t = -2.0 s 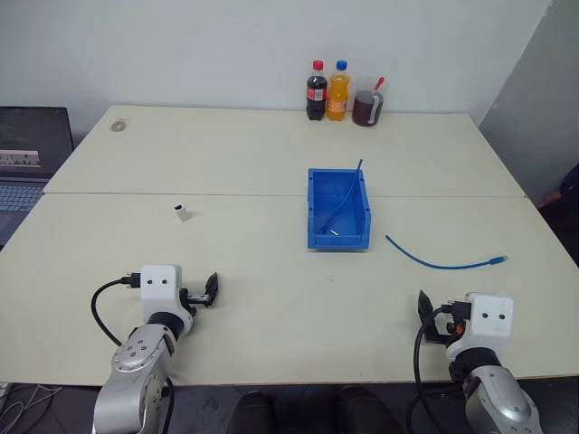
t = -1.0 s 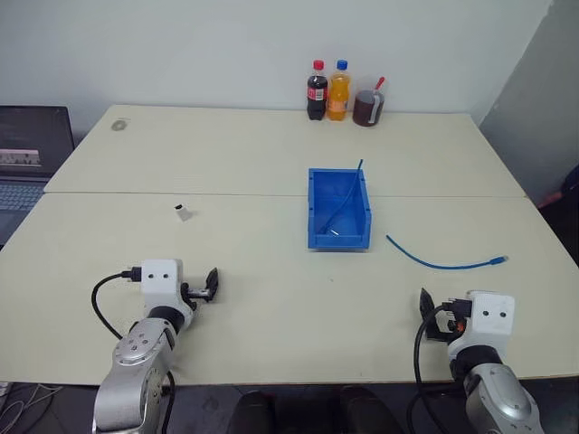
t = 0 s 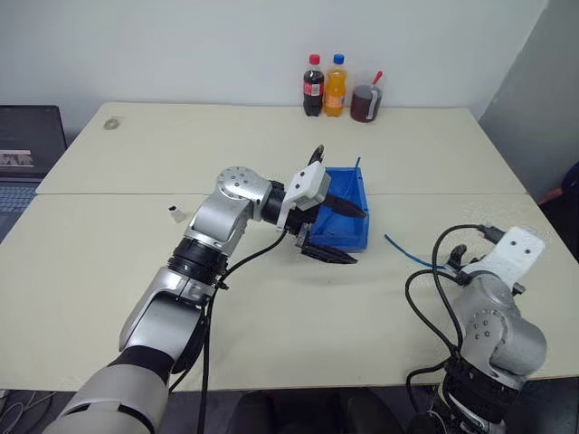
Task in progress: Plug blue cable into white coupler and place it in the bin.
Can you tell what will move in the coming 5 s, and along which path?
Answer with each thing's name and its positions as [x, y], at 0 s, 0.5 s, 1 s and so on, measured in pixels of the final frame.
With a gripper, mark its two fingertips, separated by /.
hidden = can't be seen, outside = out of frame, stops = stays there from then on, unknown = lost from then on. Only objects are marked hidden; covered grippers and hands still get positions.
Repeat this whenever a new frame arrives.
blue network cable: [443, 264] [443, 264] [445, 273] [481, 303] [399, 290] [353, 288] [345, 294] [342, 297] [341, 294] [337, 297] [331, 303]
left gripper: [366, 215]/[358, 261] [362, 219]/[354, 263] [361, 215]/[355, 260] [325, 221]/[317, 264] [259, 275]/[265, 318] [240, 281]/[257, 323] [243, 257]/[258, 298] [290, 273]/[283, 313] [289, 276]/[280, 308] [271, 288]/[271, 297] [266, 288]/[267, 296]
right gripper: [455, 250]/[495, 271] [454, 256]/[481, 270] [461, 263]/[469, 268] [473, 271]/[472, 275] [372, 263]/[371, 268] [329, 261]/[324, 277] [334, 254]/[323, 290] [381, 269]/[359, 308] [405, 275]/[375, 305] [414, 271]/[382, 300] [410, 263]/[377, 292]

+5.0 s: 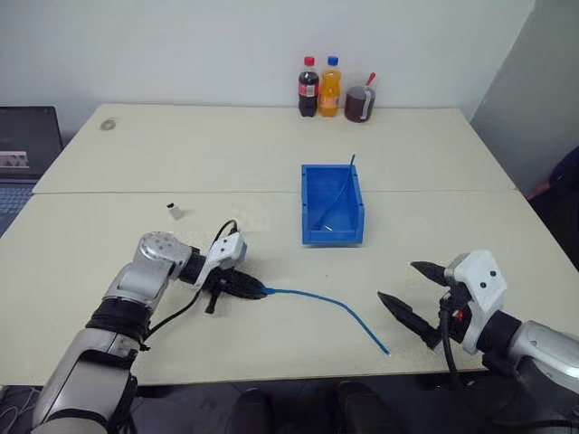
blue network cable: [331, 303] [457, 240] [455, 240] [455, 237] [454, 233] [460, 226] [462, 203] [464, 197] [469, 206] [472, 211] [472, 214]
white coupler: [175, 212] [174, 210] [183, 206] [183, 206] [184, 206] [186, 205] [196, 203] [194, 202] hidden hidden hidden
left gripper: [266, 288]/[267, 296] [337, 257]/[338, 261] [340, 262]/[338, 268] [328, 271]/[327, 278] [314, 281]/[313, 292] [282, 299]/[285, 322] [191, 246]/[236, 248] [194, 216]/[238, 211] [185, 214]/[224, 204] [182, 210]/[213, 200] [188, 206]/[204, 201]
right gripper: [410, 263]/[377, 292] [356, 248]/[349, 253] [342, 260]/[338, 265] [343, 255]/[340, 259] [350, 253]/[347, 257] [364, 249]/[361, 252] [368, 229]/[365, 232] [372, 223]/[369, 227] [380, 229]/[377, 232] [385, 232]/[382, 236] [385, 233]/[382, 236]

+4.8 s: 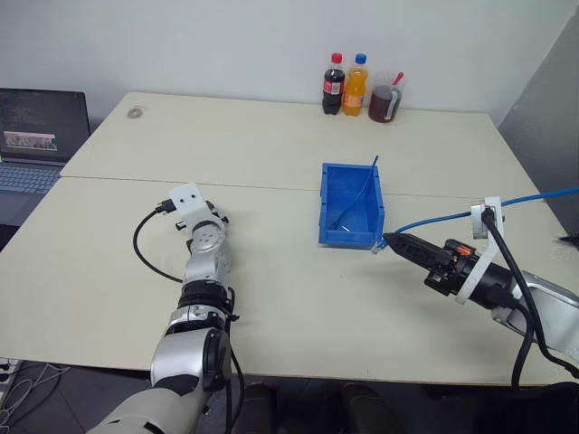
blue network cable: [472, 213] [472, 215] [465, 175] [429, 197] [408, 217] [402, 227] [399, 232] [399, 233] [397, 242] stops
white coupler: hidden hidden [306, 291] [331, 290] [337, 291] [337, 293] [337, 294] stops
left gripper: [189, 207]/[204, 202] [187, 203]/[203, 199] [288, 273]/[288, 283] [331, 286]/[331, 299] [336, 286]/[337, 301] [335, 288]/[337, 302] [335, 289]/[337, 303] [335, 289]/[336, 304] [333, 290]/[335, 304] [331, 291]/[333, 306] [333, 289]/[331, 311]
right gripper: [385, 232]/[382, 236] [385, 233]/[383, 237] [368, 224]/[365, 229] [348, 254]/[345, 261] [340, 267]/[337, 275] [337, 273]/[334, 281] [336, 276]/[334, 286] [337, 278]/[335, 287] [334, 280]/[332, 289] [332, 283]/[331, 291] [337, 284]/[335, 292]

